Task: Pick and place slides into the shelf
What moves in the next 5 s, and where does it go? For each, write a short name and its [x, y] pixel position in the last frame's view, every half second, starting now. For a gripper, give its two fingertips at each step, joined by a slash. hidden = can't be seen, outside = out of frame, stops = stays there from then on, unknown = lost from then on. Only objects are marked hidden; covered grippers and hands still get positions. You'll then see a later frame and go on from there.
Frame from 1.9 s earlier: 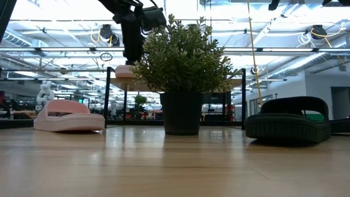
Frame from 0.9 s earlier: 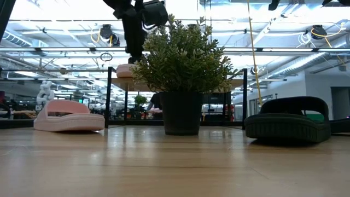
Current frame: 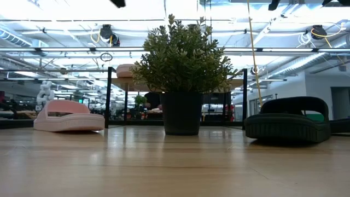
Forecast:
robot's left gripper: [120, 9]/[124, 8] [79, 40]/[85, 37] [51, 74]/[59, 75] [56, 73]/[63, 76] [50, 81]/[56, 86] [57, 91]/[64, 95] [64, 92]/[71, 96] [56, 97]/[63, 102] [57, 100]/[63, 105] [54, 106]/[60, 112] [52, 114]/[55, 119]

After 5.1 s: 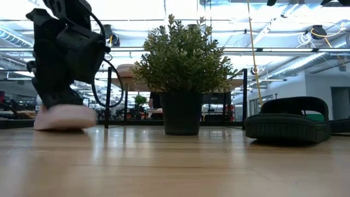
pink slide sandal: [66, 117] [96, 69] [126, 21] hidden hidden hidden hidden hidden hidden hidden hidden
robot's left gripper: [51, 112]/[53, 115] [69, 69]/[69, 69] [105, 7]/[105, 7] [159, 2]/[159, 2] [168, 50]/[168, 50] [165, 60]/[165, 60] [163, 67]/[163, 67] [161, 71]/[161, 71] [159, 76]/[159, 76] stops

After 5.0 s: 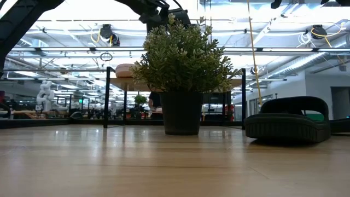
robot's left gripper: [158, 73]/[160, 78] [158, 71]/[161, 78] [157, 58]/[161, 65] [140, 4]/[148, 6] outside outside outside outside outside stops
robot's right gripper: outside outside outside outside [265, 35]/[265, 35] [276, 47]/[276, 47] outside outside [295, 43]/[295, 43] [304, 83]/[304, 83] [288, 80]/[288, 80]

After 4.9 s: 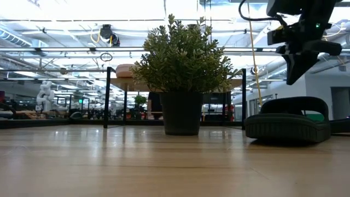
black slide sandal: [319, 121] [319, 121] [319, 121] [319, 121] [319, 121] [319, 121] [319, 120] [319, 108] [310, 74] [275, 25] [216, 27]
robot's right gripper: [289, 80]/[289, 80] [292, 80]/[292, 80] [293, 80]/[291, 80] [307, 93]/[296, 92] [301, 99]/[290, 96] [292, 106]/[283, 101] [290, 105]/[288, 104] [300, 98]/[300, 98] [294, 70]/[294, 70] [256, 14]/[256, 14] [217, 31]/[217, 31]

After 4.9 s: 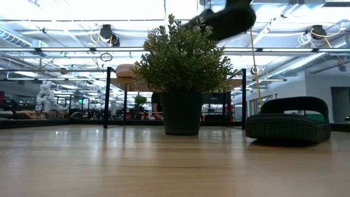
black slide sandal: [218, 26] [209, 32] [216, 47] [214, 58] [213, 61] [216, 63] [219, 66] [221, 67] stops
robot's right gripper: [218, 22]/[218, 22] [211, 22]/[211, 22] [223, 41]/[223, 41] [216, 55]/[216, 55] [218, 57]/[218, 57] [221, 59]/[221, 59] [225, 64]/[225, 64] [226, 64]/[226, 64] [226, 64]/[226, 64] [225, 66]/[225, 66] [224, 68]/[224, 67]

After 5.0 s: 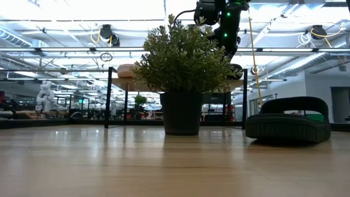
robot's right gripper: [224, 68]/[224, 67] [222, 69]/[224, 66] [220, 68]/[223, 64] [220, 56]/[224, 51] [245, 11]/[242, 21] outside/[288, 7] outside/[300, 15] [317, 31]/[307, 48] [322, 71]/[314, 79] [305, 87]/[303, 90] [308, 100]/[309, 102]

